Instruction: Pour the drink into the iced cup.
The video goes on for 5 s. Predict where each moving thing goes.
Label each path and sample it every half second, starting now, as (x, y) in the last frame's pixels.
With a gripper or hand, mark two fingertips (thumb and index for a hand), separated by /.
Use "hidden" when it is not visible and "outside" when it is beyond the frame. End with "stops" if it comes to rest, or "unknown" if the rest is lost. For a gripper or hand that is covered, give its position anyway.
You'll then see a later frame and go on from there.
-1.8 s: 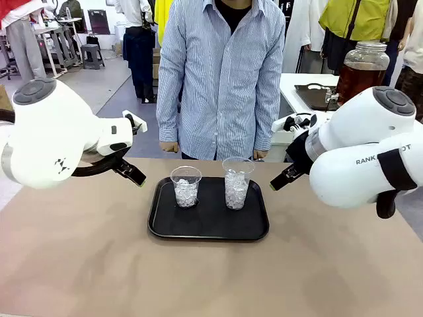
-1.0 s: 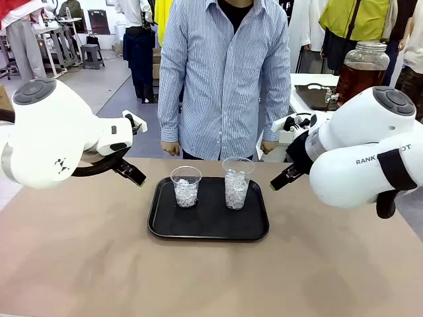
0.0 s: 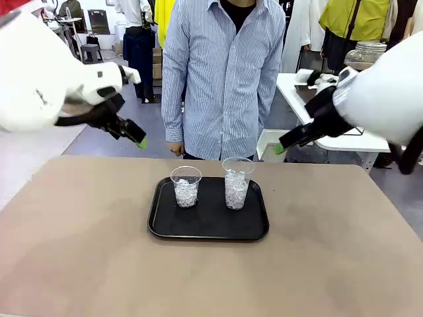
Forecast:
hand on the left: (183, 154)/(178, 155) (182, 154)/(178, 155) (179, 154)/(176, 155) (171, 154)/(166, 153) (166, 153)/(161, 157) (173, 154)/(167, 157) (182, 155)/(177, 158) (181, 156)/(176, 158) (180, 157)/(175, 159) (180, 156)/(175, 158) (183, 155)/(179, 158)
hand on the right: outside outside (255, 155)/(258, 157) (252, 153)/(256, 155) (248, 154)/(251, 156) (253, 155)/(256, 156) (258, 157)/(261, 158) (257, 159)/(261, 160) (263, 148)/(269, 150) (272, 125)/(279, 133) (247, 129)/(245, 151)
robot's left gripper: (144, 146)/(121, 136) (137, 132)/(116, 137) (136, 135)/(119, 148) (136, 136)/(118, 148) (125, 129)/(111, 148) (117, 126)/(112, 152) (122, 125)/(120, 152) stops
robot's right gripper: (298, 145)/(276, 150) (305, 140)/(292, 128) (307, 153)/(299, 134) (310, 155)/(302, 136) (314, 153)/(312, 129) (315, 150)/(320, 120) (311, 148)/(316, 119) stops

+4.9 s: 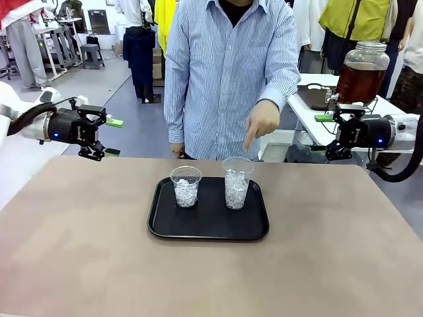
hand on the right: (248, 129)/(245, 151) (245, 130)/(242, 153) (243, 131)/(239, 155) (243, 129)/(239, 153) (246, 124)/(241, 149) (248, 121)/(244, 146) (250, 120)/(245, 145) (251, 119)/(247, 144) (250, 122)/(246, 146) (249, 125)/(245, 148) (248, 126)/(244, 150)
robot's right gripper: (311, 149)/(315, 119) (311, 149)/(315, 119) (311, 149)/(315, 119) (310, 144)/(316, 121) (305, 142)/(315, 137) (305, 144)/(315, 139) (296, 145)/(305, 153) (283, 149)/(287, 167) (278, 153)/(281, 169) (277, 155)/(280, 171) (263, 167)/(267, 183)

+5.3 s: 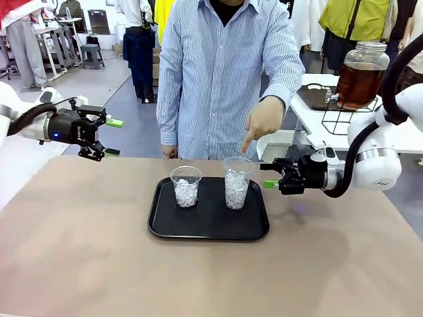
tall clear plastic cup with ice: (237, 184) (237, 184) (237, 184) (237, 184) (237, 184) (237, 184) (237, 178) (238, 163) (239, 147) (239, 129) (240, 131)
hand on the right: (247, 128)/(243, 151) (250, 123)/(248, 144) (261, 125)/(266, 132) (258, 150)/(262, 150) (254, 155)/(258, 156) (255, 156)/(259, 157) (255, 157)/(259, 158) stops
robot's right gripper: (259, 167)/(263, 183) (255, 168)/(258, 184) (249, 173)/(253, 188) (243, 174)/(247, 190) (236, 176)/(239, 191) (230, 177)/(233, 193) (228, 178)/(230, 191) (228, 177)/(230, 188) (230, 144)/(233, 154) (230, 124)/(233, 133) (231, 126)/(234, 135)

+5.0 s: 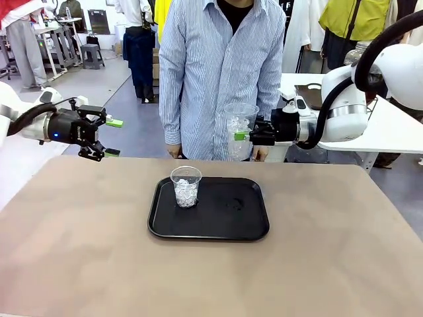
hand on the left: (180, 156)/(176, 158) (180, 155)/(176, 158) (180, 154)/(177, 158) (182, 152)/(180, 156) (186, 148)/(184, 152) (185, 151)/(183, 155) (181, 153)/(179, 157) (179, 154)/(176, 158) (178, 154)/(175, 158) stops
hand on the right: (254, 158)/(258, 160) (236, 110)/(257, 109) (226, 103)/(257, 107) (223, 112)/(256, 121) (223, 112)/(254, 121) stops
robot's right gripper: (231, 126)/(234, 135) (231, 126)/(234, 135) (231, 126)/(234, 135) (231, 126)/(234, 135) (231, 126)/(234, 135) (231, 126)/(234, 135) (231, 126)/(234, 134) (237, 125)/(242, 137) (263, 132)/(267, 144) (288, 148)/(293, 163) (290, 150)/(295, 165)

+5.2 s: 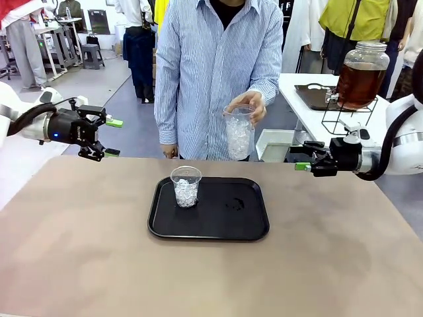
tall clear plastic cup with ice: (239, 132) (244, 130) (267, 120) (288, 112) (300, 110) (307, 113) (314, 110) (318, 111) stops
hand on the left: (175, 156)/(171, 158) (181, 159)/(176, 162) (213, 161)/(210, 166) (266, 137)/(263, 143) (312, 104)/(310, 111) (323, 101)/(322, 107) (330, 86)/(330, 92) (333, 85)/(333, 89) (333, 86)/(335, 89) (334, 87)/(337, 89) (335, 88)/(338, 90)
hand on the right: (224, 113)/(252, 121) (232, 112)/(257, 119) (258, 106)/(280, 107) (280, 101)/(302, 97) (293, 98)/(314, 92) (303, 101)/(320, 98) (308, 102)/(325, 97) (312, 102)/(327, 96) stops

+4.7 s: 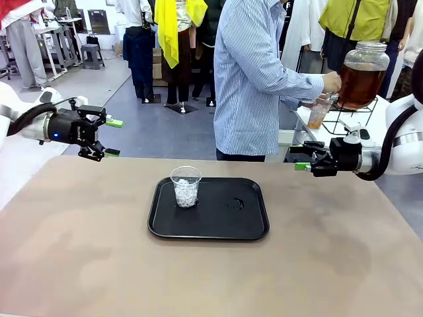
tall clear plastic cup with ice: (320, 111) (320, 111) (320, 111) (320, 111) (320, 111) (320, 111) (312, 110) (299, 108) (300, 84) (317, 76) (321, 81)
hand on the left: (335, 88)/(338, 90) (335, 88)/(338, 90) (335, 88)/(338, 90) (335, 88)/(338, 90) (333, 87)/(337, 90) (329, 88)/(331, 91) (329, 86)/(332, 83) (323, 98)/(325, 100) (302, 124)/(300, 130) (285, 139)/(280, 148) (271, 145)/(264, 155)
hand on the right: (314, 103)/(329, 96) (314, 103)/(329, 96) (314, 103)/(329, 96) (314, 103)/(329, 96) (314, 103)/(329, 97) (314, 103)/(329, 97) (308, 102)/(323, 98) (295, 98)/(311, 94) (297, 78)/(310, 74) (316, 71)/(325, 66) (321, 75)/(329, 71)

